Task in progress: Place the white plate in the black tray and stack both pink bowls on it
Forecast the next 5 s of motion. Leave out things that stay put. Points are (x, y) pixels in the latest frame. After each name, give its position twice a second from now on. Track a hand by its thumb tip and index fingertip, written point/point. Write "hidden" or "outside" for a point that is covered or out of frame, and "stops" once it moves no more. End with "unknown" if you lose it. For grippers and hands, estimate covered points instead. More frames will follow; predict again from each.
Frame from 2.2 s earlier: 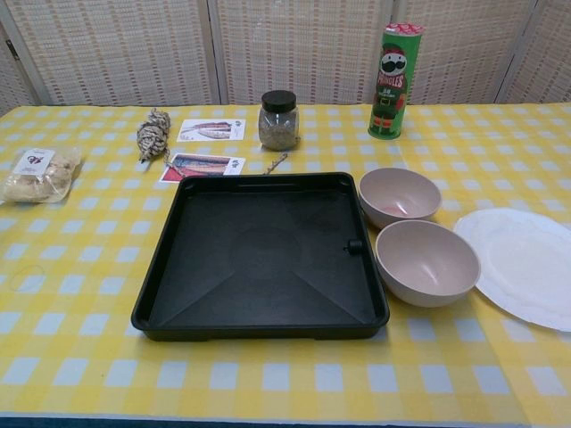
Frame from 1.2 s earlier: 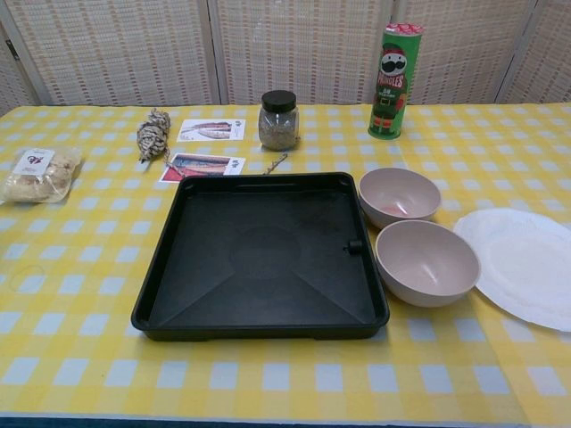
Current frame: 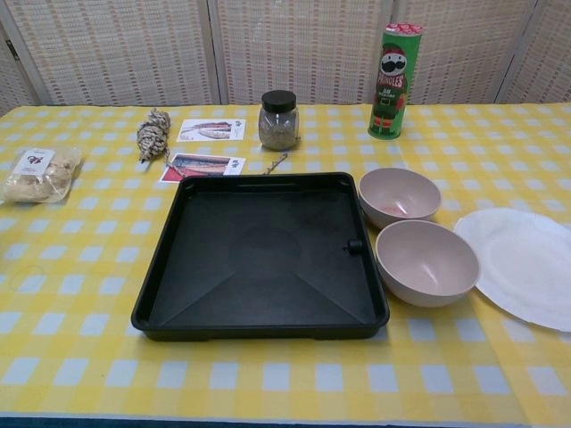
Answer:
white paper plate: (532, 268) (531, 267) (526, 259) (530, 220) (495, 180) (378, 192) (277, 224) (253, 231) (249, 245) (252, 252) (252, 252)
five-fingered robot hand: outside outside outside outside outside (447, 168)/(442, 161) (331, 203)/(326, 197) (305, 220)/(283, 198) (307, 238)/(262, 185) (373, 247)/(315, 184) (483, 254)/(426, 208)

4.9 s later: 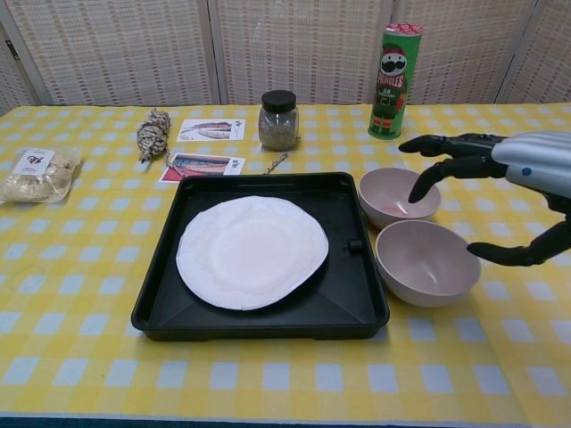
plain pink bowl: (427, 263) (427, 263) (427, 263) (427, 263) (427, 262) (424, 249) (383, 222) (308, 211) (260, 225) (245, 227) (244, 226)
five-fingered robot hand: (469, 248)/(411, 200) (535, 278)/(484, 242) (511, 295)/(475, 271) (493, 300)/(464, 280) (473, 298)/(456, 284) (462, 281)/(458, 273) (422, 253)/(418, 244) (345, 238)/(341, 229) (291, 248)/(287, 240) (285, 249)/(246, 212) (344, 222)/(298, 177)

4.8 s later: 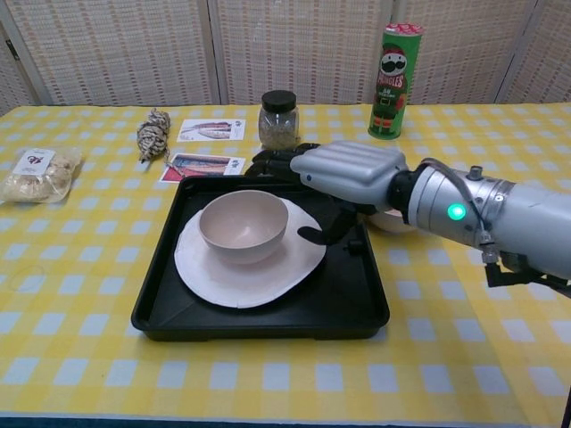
pink bowl with red mark: (399, 200) (399, 200) (399, 200) (400, 199) (398, 197) (369, 173) (296, 169) (246, 197) (246, 210) (245, 218) (245, 218)
five-fingered robot hand: (300, 232)/(247, 176) (410, 208)/(374, 178) (454, 211)/(430, 194) (452, 221)/(433, 208) (432, 217)/(423, 207) (400, 197)/(394, 188) (332, 194)/(326, 183) (283, 218)/(275, 208) (288, 226)/(276, 213) (320, 212)/(294, 180) (362, 185)/(320, 126)

